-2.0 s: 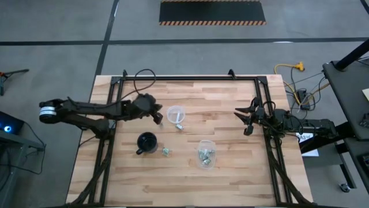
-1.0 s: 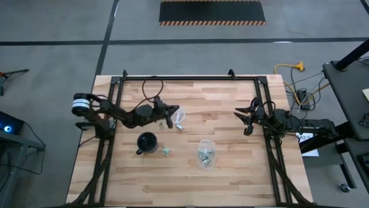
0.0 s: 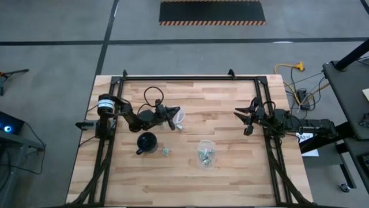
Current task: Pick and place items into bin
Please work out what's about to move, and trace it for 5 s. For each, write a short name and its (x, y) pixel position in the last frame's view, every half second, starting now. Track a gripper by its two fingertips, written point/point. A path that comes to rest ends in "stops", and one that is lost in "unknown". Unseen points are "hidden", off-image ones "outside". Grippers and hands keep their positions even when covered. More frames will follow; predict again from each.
small metal fastener: (179, 109) (180, 110) (179, 113) (177, 116) hidden hidden hidden (176, 118) stops
robot's left gripper: (180, 107)/(180, 107) (181, 110)/(181, 110) (181, 109)/(182, 111) (180, 107)/(183, 112) (180, 106)/(183, 111) (180, 106)/(183, 113) (178, 107)/(182, 114) (169, 112)/(171, 119) (164, 117)/(167, 124) (163, 119)/(166, 126) (161, 119)/(163, 126)

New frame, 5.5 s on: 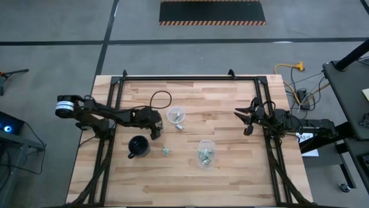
small metal nut: (161, 125) (161, 125) (161, 124) (162, 124) (162, 120) (164, 115) (169, 112) (173, 114) stops
robot's left gripper: (160, 120)/(163, 127) (162, 120)/(164, 127) (162, 121)/(164, 126) (164, 121)/(164, 121) (164, 116)/(164, 116) (164, 111)/(164, 111) (169, 110)/(169, 110) (176, 113)/(176, 113) stops

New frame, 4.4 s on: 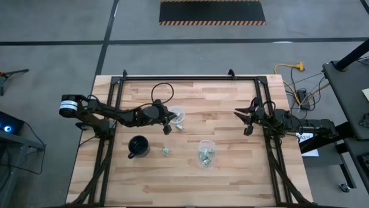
robot's left gripper: (176, 113)/(177, 115) (176, 114)/(176, 115) (176, 113)/(177, 116) (175, 111)/(178, 118) (175, 111)/(178, 118) (179, 126)/(179, 134) (180, 138)/(177, 145) (176, 141)/(174, 149) (168, 144)/(168, 152) (168, 146)/(168, 154) (168, 149)/(168, 157)

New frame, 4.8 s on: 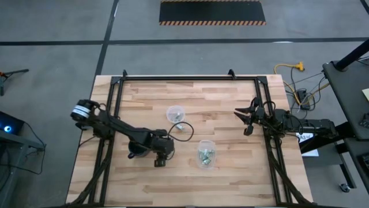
robot's left gripper: (169, 148)/(169, 156) (167, 149)/(167, 157) (166, 153)/(166, 156) (169, 153)/(169, 154) (188, 143)/(188, 143) (182, 118)/(182, 119) (179, 113)/(179, 113) (180, 112)/(180, 113) (179, 112)/(181, 113) (178, 111)/(182, 115) (191, 121)/(193, 127)

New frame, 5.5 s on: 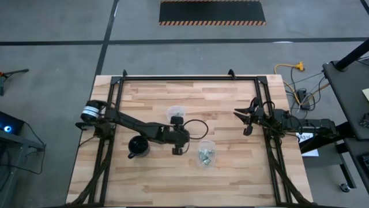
robot's left gripper: (188, 131)/(188, 138) (182, 131)/(181, 138) (181, 125)/(180, 131) (181, 123)/(180, 130) (181, 125)/(180, 131) (182, 125)/(181, 131) (182, 127)/(182, 127) (189, 126)/(189, 126) (190, 120)/(190, 120) (181, 110)/(181, 110) (178, 105)/(178, 105)

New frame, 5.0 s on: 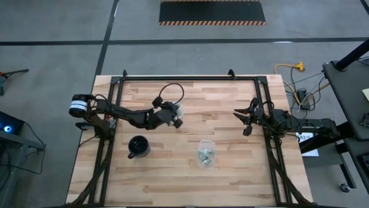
robot's left gripper: (178, 105)/(178, 105) (177, 106)/(177, 106) (176, 104)/(179, 107) (177, 104)/(181, 108) (186, 120)/(187, 125) (176, 121)/(176, 126) (163, 118)/(162, 123) (155, 115)/(155, 120) (154, 114)/(154, 119) (148, 113)/(148, 118) (144, 114)/(145, 119)

